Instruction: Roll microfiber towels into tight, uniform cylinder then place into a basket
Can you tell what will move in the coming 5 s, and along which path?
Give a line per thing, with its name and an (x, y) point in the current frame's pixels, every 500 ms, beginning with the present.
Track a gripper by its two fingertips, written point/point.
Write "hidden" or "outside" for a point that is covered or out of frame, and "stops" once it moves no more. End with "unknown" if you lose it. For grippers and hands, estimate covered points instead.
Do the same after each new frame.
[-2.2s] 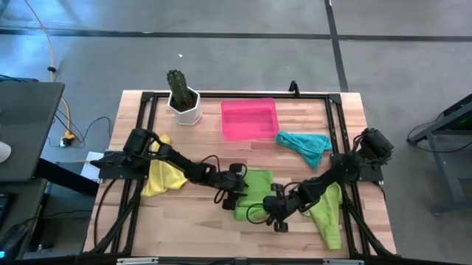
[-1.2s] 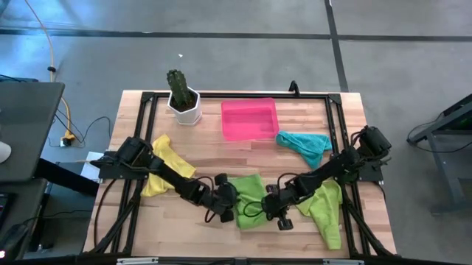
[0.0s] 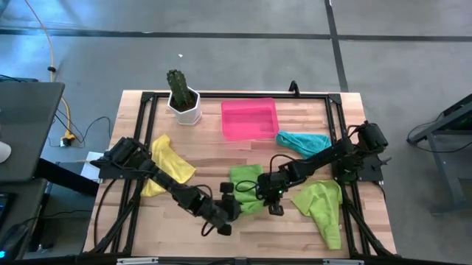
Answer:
robot's left gripper: (243, 206)/(243, 212) (242, 211)/(241, 218) (242, 205)/(242, 214) (239, 211)/(240, 214) (241, 221)/(242, 226) stops
robot's right gripper: (263, 205)/(263, 205) (263, 206)/(263, 205) (263, 206)/(263, 205) (264, 209)/(264, 209) (264, 209)/(263, 208) (268, 212)/(264, 205) (266, 220)/(262, 214) (263, 217)/(260, 211) (264, 221)/(261, 215) (262, 220)/(259, 213) (261, 214)/(258, 207)

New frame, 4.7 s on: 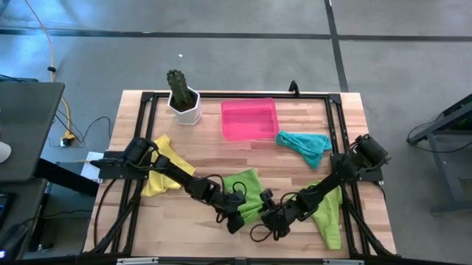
green microfiber towel: (246, 196) (246, 198) (246, 200) (246, 203) (248, 203) (251, 199) (255, 198) (255, 201) (251, 197) (254, 188) (238, 187)
robot's left gripper: (241, 222)/(242, 223) (241, 222)/(242, 223) (244, 223)/(245, 224) (246, 225)/(245, 229) (245, 222)/(244, 227) (246, 216)/(246, 221) (248, 210)/(248, 214) (244, 221)/(245, 225) (245, 216)/(247, 219) (246, 202)/(248, 204) (235, 206)/(237, 209)
robot's right gripper: (261, 219)/(258, 212) (260, 212)/(257, 205) (261, 210)/(261, 208) (266, 220)/(266, 219) (262, 215)/(262, 215) (264, 215)/(264, 215) (265, 217)/(265, 215) (268, 218)/(266, 213) (283, 231)/(275, 222) (302, 224)/(297, 213) (288, 205)/(282, 196)

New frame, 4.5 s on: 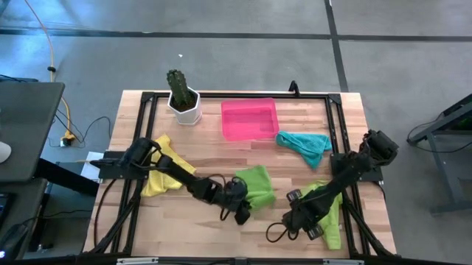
green microfiber towel: (254, 188) (238, 187) (226, 185) (228, 184) (230, 184) (232, 186) (235, 193) (239, 190) (241, 189) (241, 190) (242, 193)
robot's left gripper: (246, 202)/(248, 204) (235, 206)/(237, 209) (225, 203)/(226, 205) (228, 201)/(229, 202) (229, 200)/(230, 202) (231, 201)/(232, 203) (238, 212)/(239, 214) (242, 206)/(242, 208) (240, 206)/(240, 208) (242, 195)/(242, 198) (240, 201)/(240, 203)
robot's right gripper: (302, 224)/(297, 213) (288, 205)/(282, 196) (251, 205)/(246, 196) (246, 201)/(241, 191) (248, 195)/(243, 185) (249, 191)/(249, 190) (254, 198)/(254, 198) (256, 197)/(256, 197) (257, 197)/(257, 197) (257, 198)/(257, 197) (260, 204)/(258, 200)

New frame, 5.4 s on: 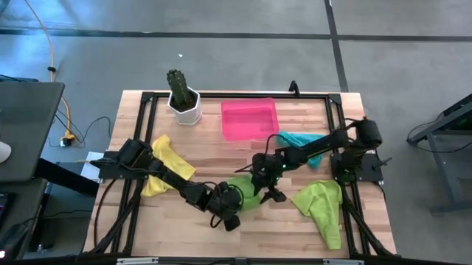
robot's left gripper: (236, 209)/(237, 211) (235, 212)/(236, 214) (236, 212)/(237, 214) (238, 213)/(239, 215) (239, 214)/(240, 216) (237, 221)/(238, 223) (239, 208)/(239, 211) (234, 201)/(234, 203) (233, 203)/(234, 205) stops
robot's right gripper: (260, 203)/(254, 196) (259, 209)/(254, 202) (254, 211)/(249, 203) (253, 206)/(249, 199) (254, 205)/(252, 201) (255, 208)/(255, 208) (254, 201)/(254, 201) (255, 203)/(255, 202) (255, 205)/(254, 201) (260, 203)/(254, 195) (257, 213)/(252, 206)

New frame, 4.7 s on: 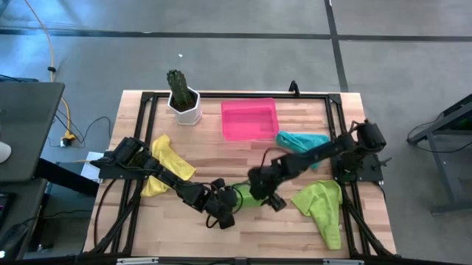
robot's left gripper: (233, 204)/(233, 207) (233, 205)/(234, 207) (233, 205)/(234, 207) (235, 209)/(235, 211) (233, 216)/(233, 218) (235, 207)/(235, 209) (240, 194)/(240, 196) (238, 196)/(239, 198) (236, 203)/(237, 205) stops
robot's right gripper: (260, 206)/(254, 197) (254, 208)/(251, 201) (255, 202)/(252, 195) (255, 202)/(253, 196) (255, 201)/(255, 201) (254, 200)/(254, 200) (254, 193)/(254, 193) (255, 195)/(254, 192) (263, 196)/(259, 189) (290, 211)/(286, 205) (266, 202)/(264, 198)

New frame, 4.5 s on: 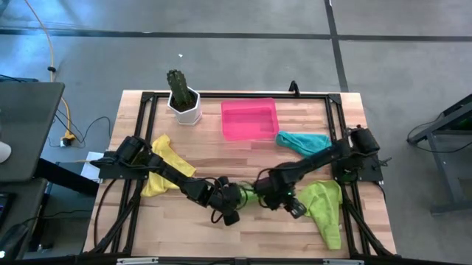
robot's left gripper: (236, 203)/(237, 205) (237, 203)/(238, 205) (238, 202)/(238, 204) (238, 202)/(239, 204) (239, 202)/(240, 204) (239, 203)/(240, 205) (242, 203)/(242, 206) (249, 200)/(248, 204) (251, 193)/(251, 201) (249, 192)/(249, 200) (247, 194)/(248, 201)
robot's right gripper: (290, 211)/(286, 205) (266, 202)/(264, 198) (261, 206)/(258, 199) (260, 199)/(257, 191) (258, 196)/(256, 188) (259, 194)/(258, 191) (263, 199)/(263, 199) (263, 194)/(263, 194) (263, 194)/(263, 194) (262, 194)/(262, 194) (262, 194)/(261, 190)

